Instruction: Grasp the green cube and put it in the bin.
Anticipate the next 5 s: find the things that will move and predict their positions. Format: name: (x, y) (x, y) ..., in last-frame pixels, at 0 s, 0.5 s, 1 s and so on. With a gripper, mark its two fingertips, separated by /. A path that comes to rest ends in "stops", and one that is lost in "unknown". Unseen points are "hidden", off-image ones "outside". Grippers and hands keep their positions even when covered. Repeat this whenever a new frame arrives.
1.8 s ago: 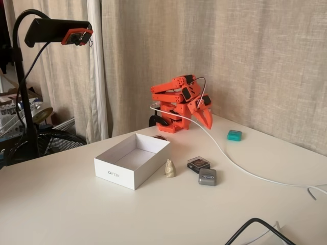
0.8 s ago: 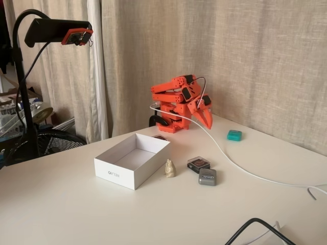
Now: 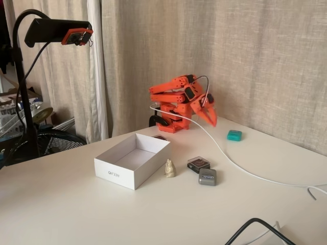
gripper: (216, 126)/(216, 126) (262, 73)/(276, 49) (238, 91)/(269, 80) (221, 110)/(252, 114) (244, 108)/(277, 109) (240, 116)/(268, 120) (223, 118)/(243, 125) (219, 124)/(239, 132) (221, 131)/(242, 138) (224, 135)/(245, 140) (223, 135)/(244, 141)

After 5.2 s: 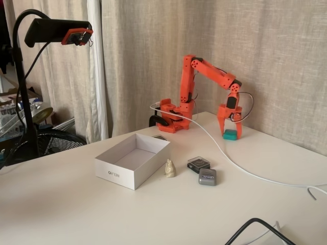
teal green floss case: (230, 135) (231, 135) (234, 129) (236, 124) (229, 121) (182, 128) (142, 135) (138, 135) (126, 165) stops
gripper: (223, 136)/(237, 140) (224, 137)/(236, 140) (220, 135)/(233, 139) (229, 130)/(242, 133) (225, 123)/(237, 125) (166, 127)/(164, 131) (143, 137)/(135, 140) (138, 136)/(129, 140) (141, 127)/(118, 133) (229, 98)/(257, 70) (231, 101)/(259, 75)

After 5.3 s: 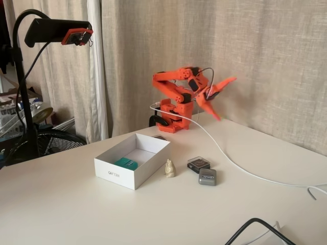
gripper: (215, 113)/(242, 95) (205, 121)/(231, 107) (206, 124)/(231, 111) (209, 129)/(209, 129) stops

